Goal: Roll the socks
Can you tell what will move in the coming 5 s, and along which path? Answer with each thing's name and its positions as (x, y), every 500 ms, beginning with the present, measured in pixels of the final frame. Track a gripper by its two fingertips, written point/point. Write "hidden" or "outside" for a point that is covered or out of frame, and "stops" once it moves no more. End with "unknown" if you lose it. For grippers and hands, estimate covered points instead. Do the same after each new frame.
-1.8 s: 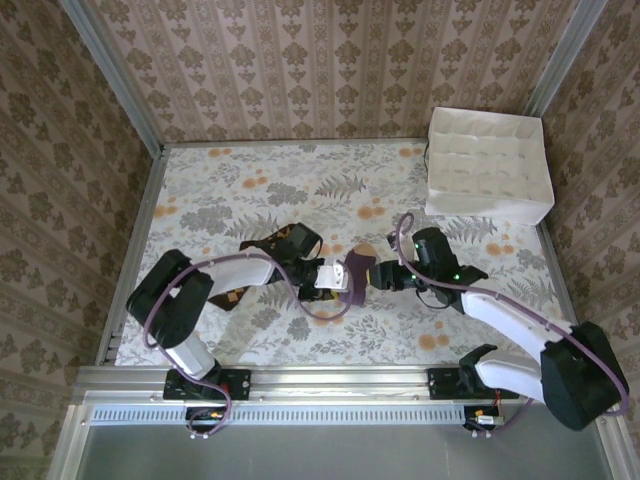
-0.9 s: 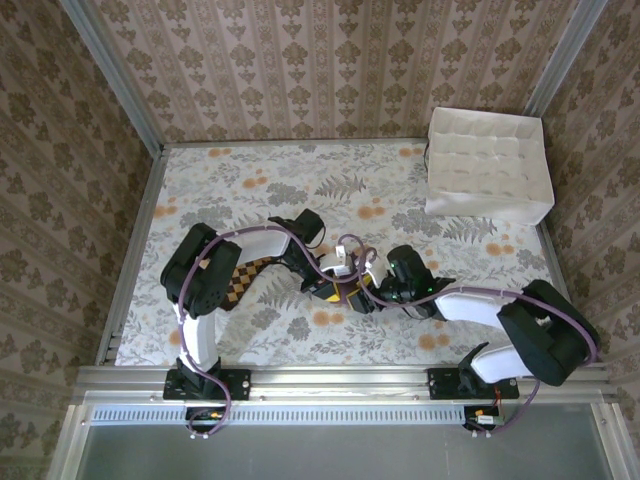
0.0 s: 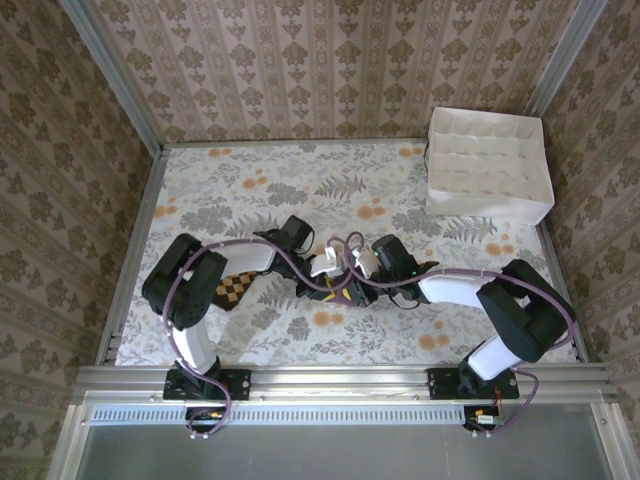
purple sock with tan toe: (353, 276) (354, 276) (355, 275) (359, 275) (366, 274) (358, 275) stops
robot's left gripper: (332, 292)/(333, 296) (327, 275)/(327, 291) (334, 279)/(330, 294) (340, 284)/(340, 284) (342, 283)/(341, 285) (339, 295)/(338, 297) (338, 297)/(338, 298) (341, 298)/(341, 299) (343, 296)/(343, 297) stops
robot's right gripper: (347, 291)/(347, 291) (347, 286)/(347, 286) (346, 286)/(347, 285) (351, 282)/(361, 282) (383, 278)/(392, 279) (363, 261)/(367, 261) (352, 264)/(356, 264) (357, 263)/(366, 263) (366, 280)/(378, 278) (355, 289)/(367, 285) (357, 283)/(359, 283)

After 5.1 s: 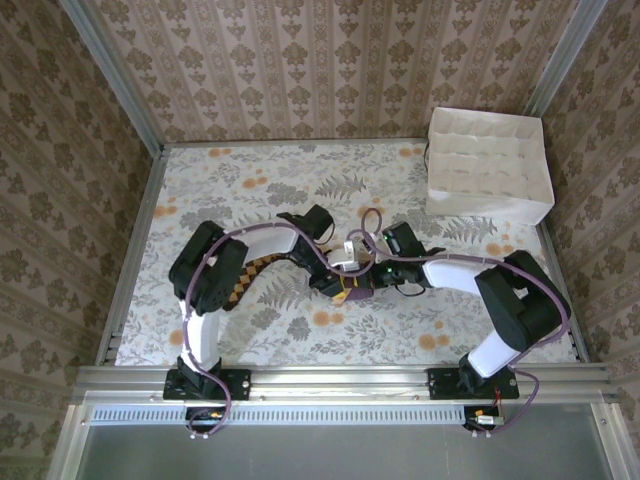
robot's left gripper: (343, 290)/(343, 296) (334, 278)/(334, 293) (340, 274)/(340, 292) (340, 276)/(340, 296) (344, 282)/(344, 288) (344, 283)/(344, 285) (346, 285)/(346, 286) (348, 286)/(348, 288) (348, 286)/(347, 288) (349, 294)/(349, 296) (353, 287)/(353, 288)
robot's right gripper: (356, 282)/(357, 282) (356, 279)/(358, 279) (357, 279)/(358, 279) (357, 279)/(359, 279) (358, 278)/(359, 278) (367, 272)/(379, 273) (383, 266)/(394, 268) (386, 266)/(393, 267) (375, 264)/(382, 265) (364, 262)/(365, 262) (359, 262)/(360, 263)

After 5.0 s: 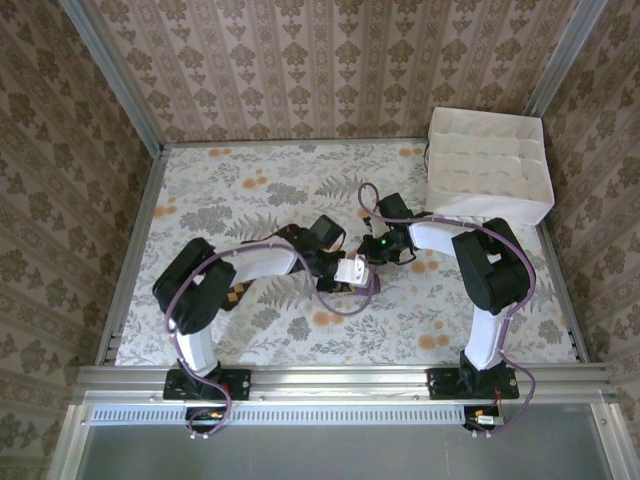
robot's left gripper: (353, 287)/(353, 289) (355, 287)/(355, 289) (355, 285)/(355, 286) (354, 282)/(354, 287) (342, 275)/(343, 288) (353, 272)/(352, 289) (358, 275)/(356, 293) (358, 284)/(358, 284) (351, 281)/(351, 283) stops
robot's right gripper: (359, 262)/(360, 263) (364, 262)/(375, 263) (368, 279)/(381, 280) (367, 276)/(371, 277) (366, 275)/(371, 276) (367, 276)/(372, 276) (366, 276)/(371, 276) (365, 275)/(372, 276) (374, 267)/(386, 267) (362, 276)/(373, 275) (355, 275)/(360, 275)

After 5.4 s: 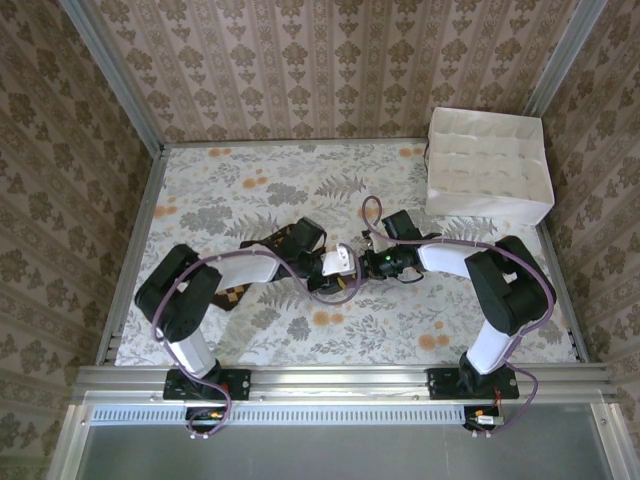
purple sock with tan toe: (355, 271) (355, 270) (355, 270) (353, 270) (349, 271) (344, 271) (340, 273) (335, 273) (328, 272) (320, 271) (341, 263)
robot's left gripper: (341, 274)/(342, 287) (336, 271)/(337, 295) (341, 273)/(343, 292) (338, 275)/(339, 277) (335, 271)/(336, 272) (333, 269)/(334, 271) (333, 268)/(334, 269) (332, 267)/(332, 268) (331, 272)/(331, 273) (308, 256)/(318, 268) (295, 226)/(310, 257)
robot's right gripper: (353, 276)/(356, 276) (354, 276)/(356, 276) (354, 276)/(356, 276) (363, 275)/(375, 275) (370, 274)/(383, 266) (347, 289)/(353, 266) (344, 286)/(345, 263) (342, 278)/(341, 255) (340, 275)/(339, 264) (328, 276)/(328, 269) (353, 272)/(355, 265)

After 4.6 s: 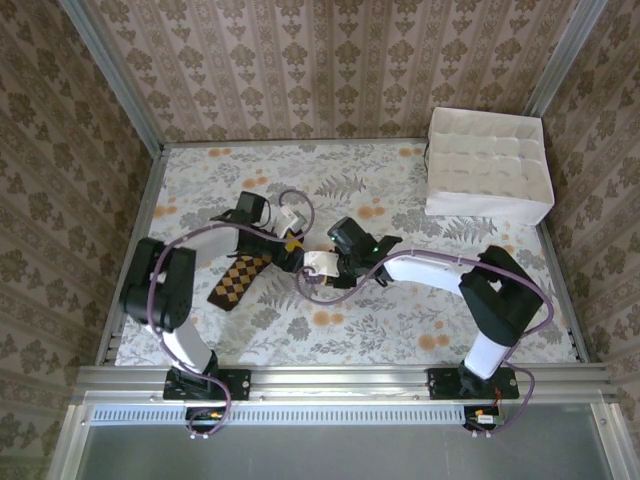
purple sock with tan toe: (319, 271) (346, 261) (343, 253) (343, 252) (344, 251) (345, 249) (344, 251) (344, 247) (336, 233) (333, 222) (329, 210)
white divided fabric box: (488, 166) (488, 166) (488, 166) (488, 166) (488, 166) (488, 166) (488, 166) (488, 166) (488, 166) (459, 172) (430, 177)
robot's left gripper: (302, 249)/(315, 265) (302, 227)/(315, 260) (334, 235)/(340, 272) (341, 235)/(341, 273) (344, 236)/(342, 268) (343, 250)/(342, 264) (344, 246)/(342, 269) (342, 254)/(342, 255) (327, 236)/(328, 237) (325, 241)/(325, 242) (318, 241)/(318, 241)
robot's right gripper: (328, 277)/(328, 270) (352, 268)/(355, 262) (346, 264)/(348, 257) (345, 264)/(347, 257) (346, 261)/(348, 254) (348, 259)/(349, 252) (347, 264)/(348, 258) (348, 261)/(350, 251) (385, 196)/(405, 187) (422, 182)/(435, 181) (358, 215)/(366, 214)

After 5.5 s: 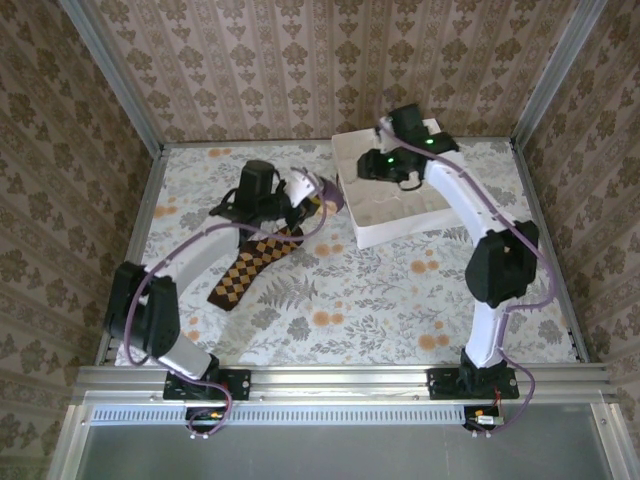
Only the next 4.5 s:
purple sock with tan toe: (326, 199) (358, 189) (376, 184) (372, 187) (373, 190) (378, 197) (379, 196) (379, 193) stops
robot's left gripper: (320, 202)/(320, 203) (373, 177)/(373, 178) (373, 185)/(373, 186) (367, 185)/(367, 186) (371, 189)/(371, 190) (375, 200)/(375, 203) (375, 180)/(382, 204) (367, 136)/(377, 166) (236, 222)/(254, 226) (226, 271)/(234, 268)
robot's right gripper: (361, 173)/(375, 174) (415, 205)/(425, 207) (412, 205)/(422, 206) (412, 203)/(420, 205) (411, 202)/(420, 204) (409, 201)/(418, 202) (411, 200)/(419, 202) (416, 186)/(426, 188) (345, 212)/(356, 209) (279, 254)/(286, 250)

